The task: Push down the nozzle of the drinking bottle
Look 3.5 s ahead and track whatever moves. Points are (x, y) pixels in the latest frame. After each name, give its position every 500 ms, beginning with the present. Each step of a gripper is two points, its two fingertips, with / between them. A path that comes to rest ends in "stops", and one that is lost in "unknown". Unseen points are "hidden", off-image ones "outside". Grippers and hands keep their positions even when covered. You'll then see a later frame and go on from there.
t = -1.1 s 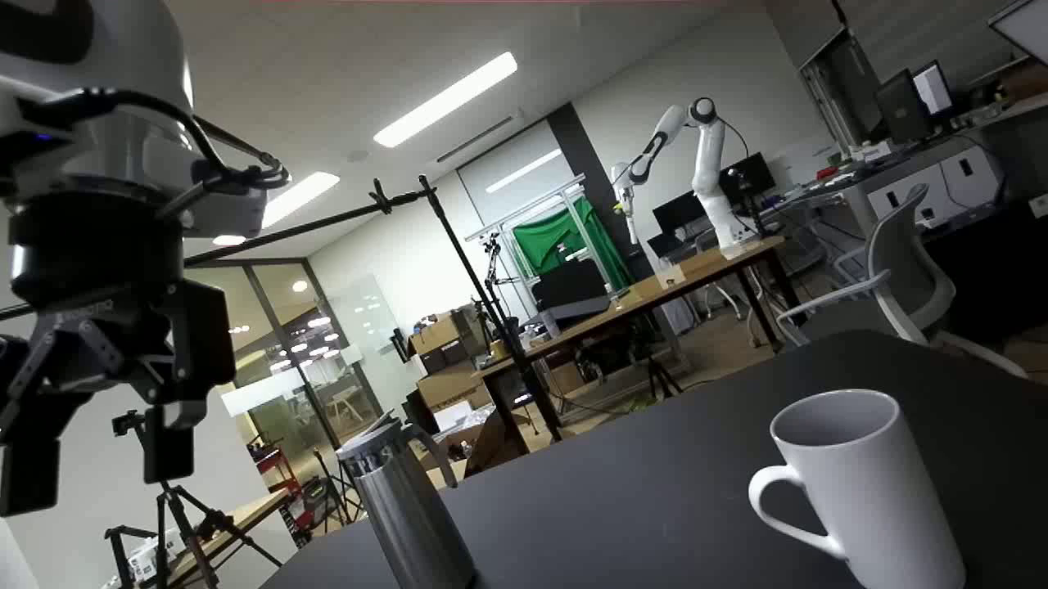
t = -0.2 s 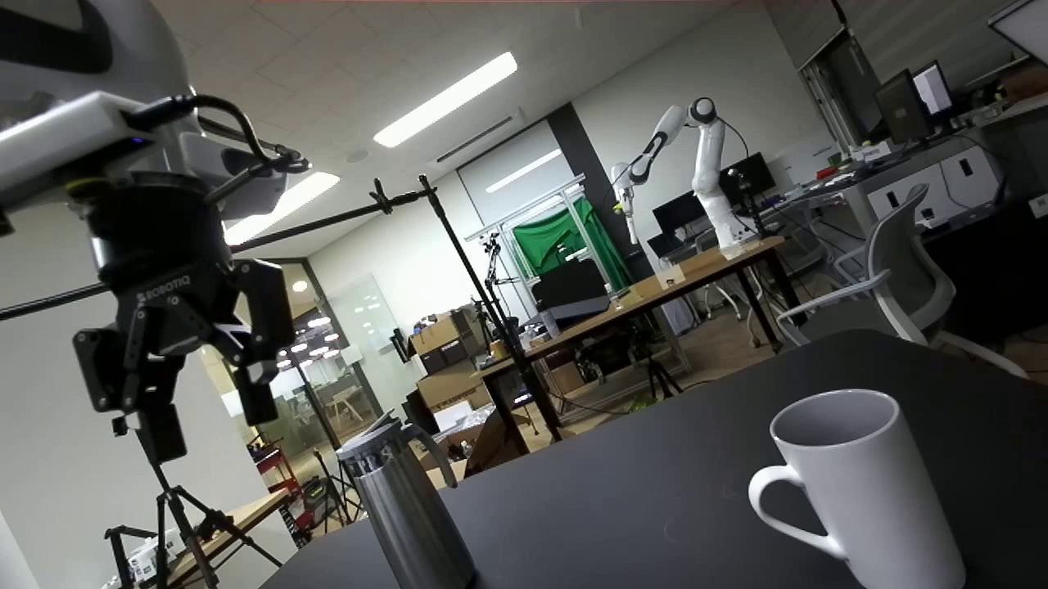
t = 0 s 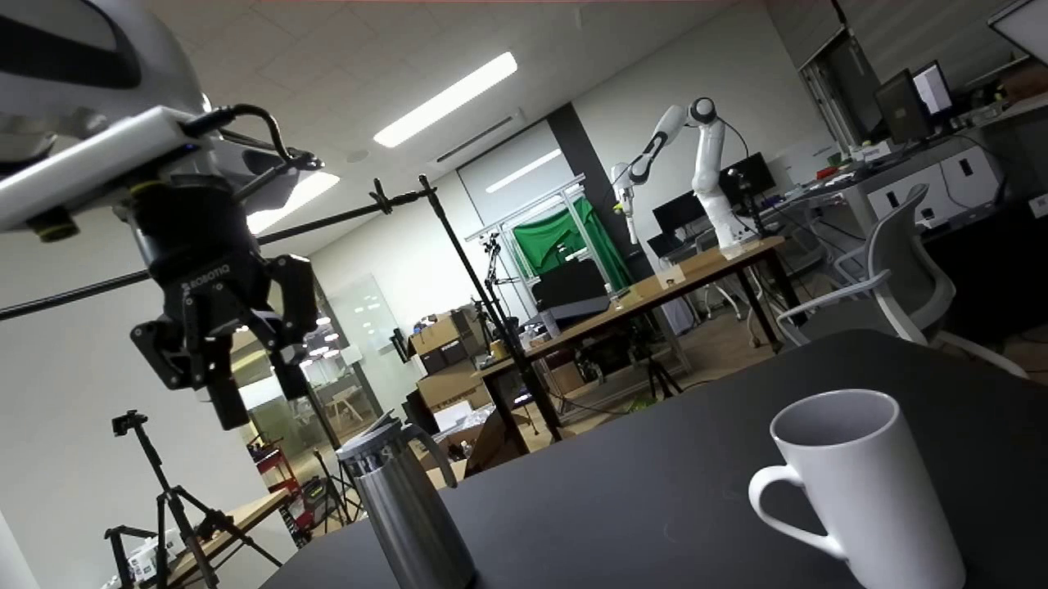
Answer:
black two-finger gripper: (236, 425)/(296, 396) (328, 383)/(345, 373) (362, 379)/(368, 375) (370, 385)/(375, 380) (382, 402)/(386, 397) (394, 421)/(399, 418) (374, 392)/(390, 379) (352, 359)/(380, 336)

